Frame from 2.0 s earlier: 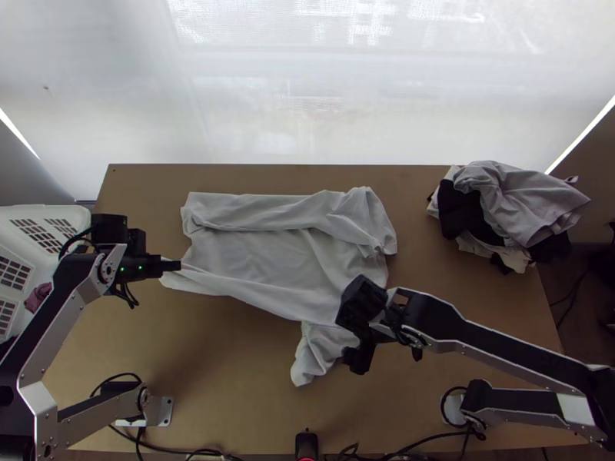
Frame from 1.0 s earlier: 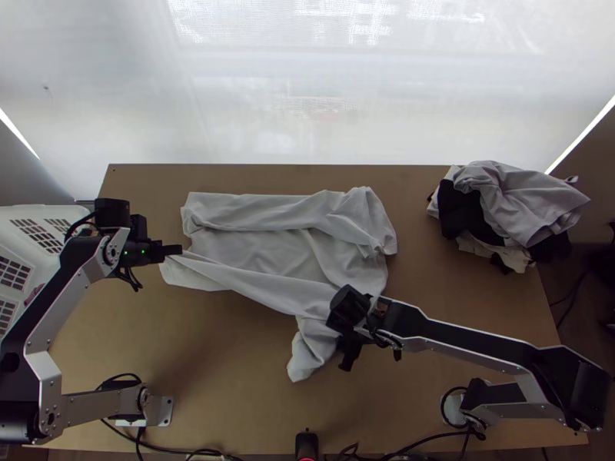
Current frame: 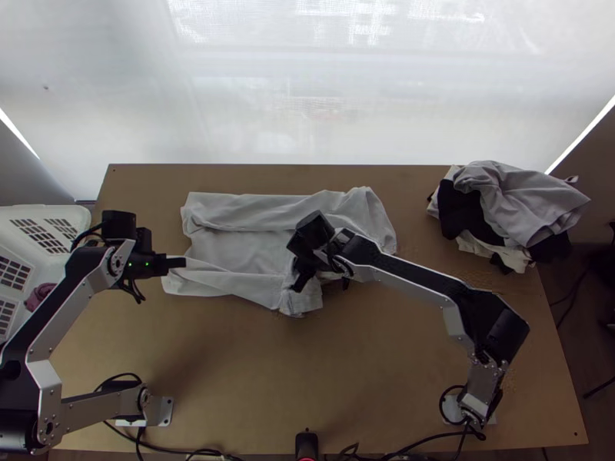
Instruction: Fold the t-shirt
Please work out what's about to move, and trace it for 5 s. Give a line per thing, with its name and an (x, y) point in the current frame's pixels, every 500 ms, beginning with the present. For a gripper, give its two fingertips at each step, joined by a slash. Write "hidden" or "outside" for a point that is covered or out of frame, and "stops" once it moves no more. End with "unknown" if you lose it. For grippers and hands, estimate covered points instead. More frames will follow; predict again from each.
light grey t-shirt: (284, 248) (284, 248) (284, 248) (284, 248) (284, 247) (284, 247) (286, 252) (288, 258) (289, 263) (289, 267) (288, 261)
robot's left gripper: (167, 268)/(167, 268) (172, 274)/(172, 274) (176, 276)/(176, 276) (176, 277)/(176, 277) (175, 277)/(175, 277) (171, 273)/(171, 273) (161, 273)/(161, 273) (163, 285)/(163, 285) (157, 285)/(157, 285) (151, 291)/(151, 291) (159, 269)/(159, 269)
robot's right gripper: (295, 260)/(297, 256) (296, 251)/(319, 227) (319, 298)/(339, 269) (308, 319)/(321, 286) (305, 299)/(310, 288) (327, 284)/(327, 284) (371, 290)/(371, 289) (400, 329)/(400, 328) (392, 343)/(392, 343) (388, 347)/(389, 346) (390, 317)/(390, 316)

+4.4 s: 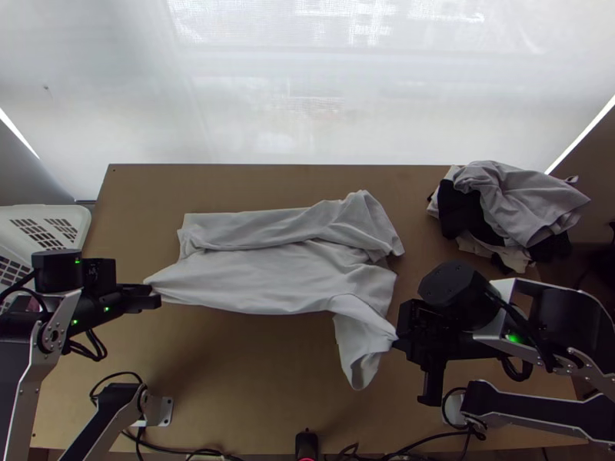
light grey t-shirt: (289, 268) (288, 262) (287, 257) (288, 255) (290, 245) (291, 238) (292, 233) (293, 229) (292, 231) stops
robot's left gripper: (151, 291)/(151, 291) (157, 275)/(157, 275) (167, 253)/(167, 253) (172, 242)/(172, 242) (172, 220)/(172, 220) (172, 211)/(172, 211) (177, 205)/(177, 205) (184, 206)/(184, 206) (184, 206)/(199, 205) (182, 213)/(208, 211) (203, 237)/(229, 240)
robot's right gripper: (387, 347)/(387, 346) (391, 327)/(391, 326) (385, 274)/(385, 273) (381, 231)/(382, 230) (378, 188)/(379, 187) (375, 174)/(375, 174) (378, 156)/(378, 155) (378, 153)/(378, 152) (378, 184)/(378, 184) (375, 233)/(394, 213) (361, 253)/(383, 228)

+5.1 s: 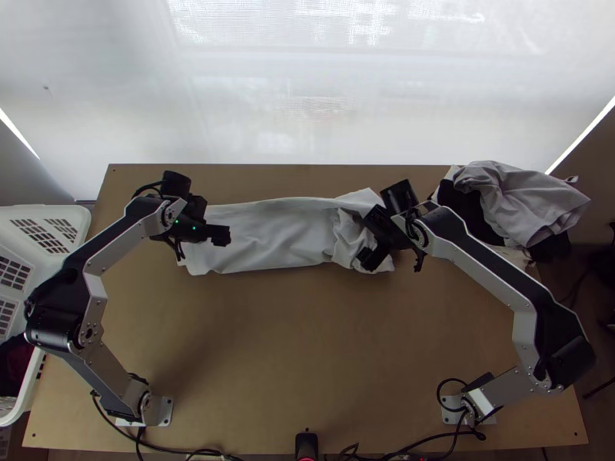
light grey t-shirt: (290, 233) (291, 232) (292, 231) (289, 234) (286, 235) (286, 235) (286, 235) (287, 236) (290, 230) (300, 224) (323, 223)
robot's left gripper: (206, 241)/(231, 244) (205, 248)/(230, 252) (202, 252)/(226, 256) (198, 251)/(223, 254) (191, 215)/(218, 215) (171, 226)/(200, 225) (168, 237)/(197, 236) (190, 243)/(195, 243) (198, 206)/(200, 206) (236, 176)/(237, 176) (288, 167)/(290, 167)
robot's right gripper: (357, 255)/(379, 230) (373, 243)/(378, 238) (404, 235)/(408, 232) (383, 235)/(407, 212) (346, 230)/(368, 206) (329, 244)/(348, 221) (333, 244)/(352, 222) (333, 242)/(353, 220) (336, 251)/(356, 230) (342, 231)/(366, 210) (380, 228)/(409, 209)

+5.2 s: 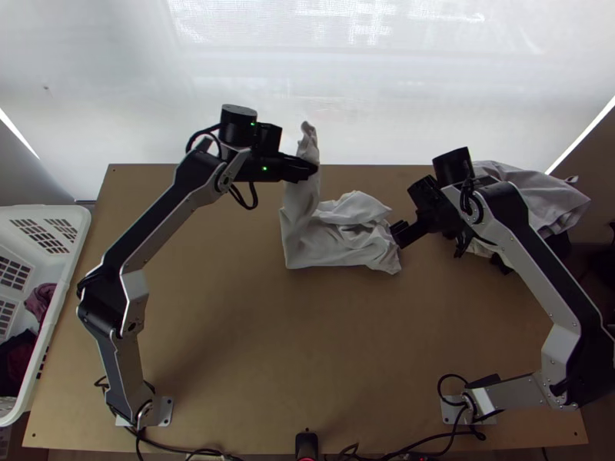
light grey t-shirt: (333, 224) (340, 229) (342, 231) (342, 233) (343, 234) (343, 234) (343, 234) (343, 234) (344, 234) (346, 233) (349, 231)
robot's left gripper: (315, 171)/(317, 172) (356, 198)/(358, 199) (358, 215)/(376, 222) (296, 211)/(318, 216) (300, 228)/(322, 234) (298, 235)/(320, 241) (298, 223)/(320, 229) (295, 224)/(317, 230) (294, 225)/(316, 231) (296, 225)/(318, 231) (288, 210)/(310, 216)
robot's right gripper: (388, 234)/(418, 215) (398, 244)/(428, 226) (397, 246)/(427, 229) (355, 215)/(381, 196) (355, 241)/(379, 223) (380, 246)/(406, 229) (355, 253)/(376, 225) (333, 270)/(348, 239) (331, 267)/(342, 237) (336, 253)/(341, 239) (340, 241)/(342, 237)

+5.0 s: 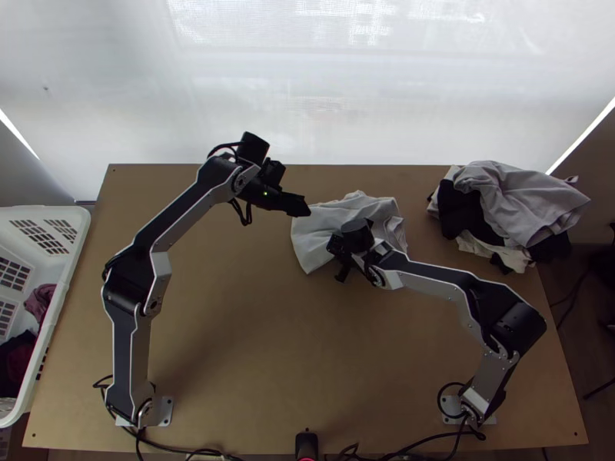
light grey t-shirt: (349, 231) (394, 206) (440, 180) (509, 168) (593, 165) (554, 187) (537, 189) (538, 193) (538, 196) stops
robot's left gripper: (288, 210)/(310, 216) (248, 188)/(273, 192) (211, 206)/(236, 209) (195, 227)/(220, 228) (188, 238)/(214, 238) (180, 238)/(206, 238) (174, 238)/(200, 237) (178, 238)/(203, 237) (180, 240)/(205, 239) (180, 252)/(206, 252) (167, 247)/(196, 249)
robot's right gripper: (340, 241)/(342, 237) (358, 206)/(361, 202) (422, 165)/(427, 161) (531, 129)/(539, 127) (613, 141)/outside (565, 165)/(571, 164) (517, 170)/(523, 170) (504, 190)/(544, 191) (516, 153)/(560, 157) (493, 176)/(529, 181) (493, 186)/(530, 190)

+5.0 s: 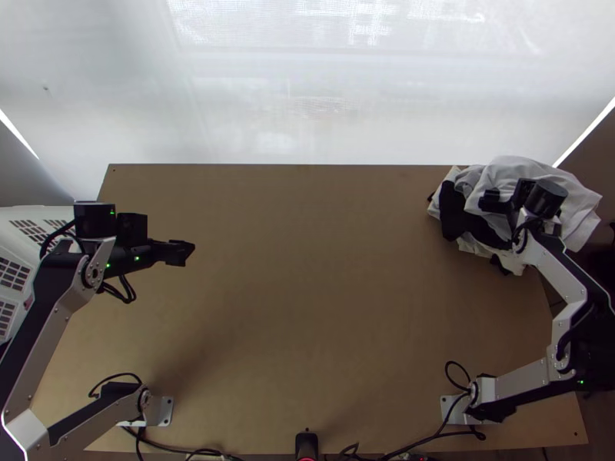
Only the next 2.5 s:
robot's left gripper: (167, 247)/(196, 249) (129, 236)/(166, 243) (114, 270)/(153, 275) (86, 284)/(129, 282) (99, 302)/(137, 294) (105, 301)/(143, 296)
robot's right gripper: (493, 186)/(530, 190) (492, 150)/(538, 151) (441, 199)/(485, 192) (442, 258)/(484, 252) (435, 284)/(472, 280) (434, 286)/(471, 282)

